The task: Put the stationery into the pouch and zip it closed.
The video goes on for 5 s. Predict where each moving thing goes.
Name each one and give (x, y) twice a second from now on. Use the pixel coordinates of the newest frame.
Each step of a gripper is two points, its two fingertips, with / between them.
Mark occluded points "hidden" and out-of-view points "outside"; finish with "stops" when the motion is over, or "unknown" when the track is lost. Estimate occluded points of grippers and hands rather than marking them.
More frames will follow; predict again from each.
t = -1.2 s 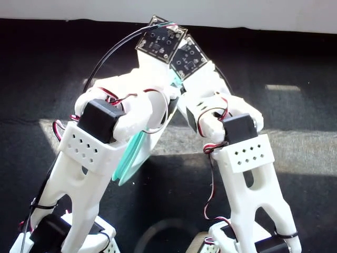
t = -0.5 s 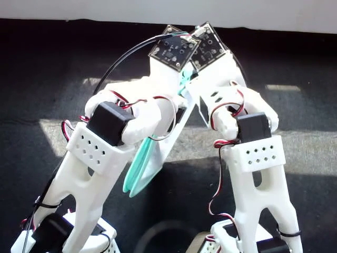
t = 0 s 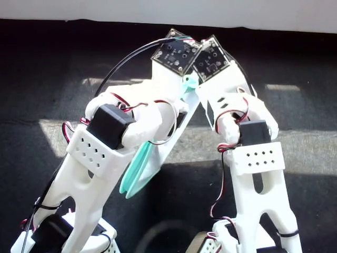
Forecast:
translucent mint zipper pouch: (157, 138) (142, 138) (135, 143) (128, 146) (123, 145) (120, 144) (118, 139) (119, 129) (116, 115) (116, 109) (147, 139)
left gripper: (179, 101)/(183, 104) (166, 100)/(171, 102) (158, 103)/(164, 106) (151, 103)/(156, 105) (146, 99)/(151, 102) (145, 96)/(150, 99) (139, 91)/(144, 94) (132, 80)/(138, 82) (137, 66)/(142, 69) (156, 72)/(161, 75) (185, 112)/(190, 117)
right gripper: (196, 82)/(201, 80) (192, 84)/(196, 82) (190, 86)/(194, 83) (188, 87)/(192, 85) (185, 88)/(189, 85) (182, 87)/(187, 85) (185, 91)/(189, 89) (192, 86)/(196, 83) (220, 68)/(227, 65) (278, 65)/(295, 63) (294, 66)/(310, 66)

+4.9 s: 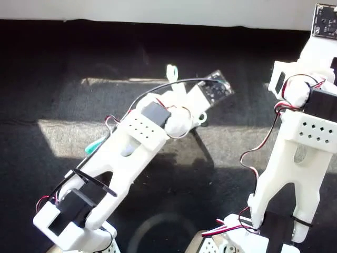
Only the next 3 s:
translucent mint zipper pouch: (144, 134) (156, 157) (159, 170) stops
left gripper: (189, 119)/(192, 124) (168, 86)/(183, 92) (93, 91)/(109, 94) (51, 153)/(67, 156) (66, 160)/(79, 163) (82, 167)/(91, 169) (97, 174)/(103, 176)
right gripper: (294, 66)/(311, 66) (292, 68)/(309, 67) (289, 84)/(302, 83) (251, 126)/(259, 125) (244, 142)/(251, 142) (237, 159)/(243, 158) (231, 175)/(235, 174)

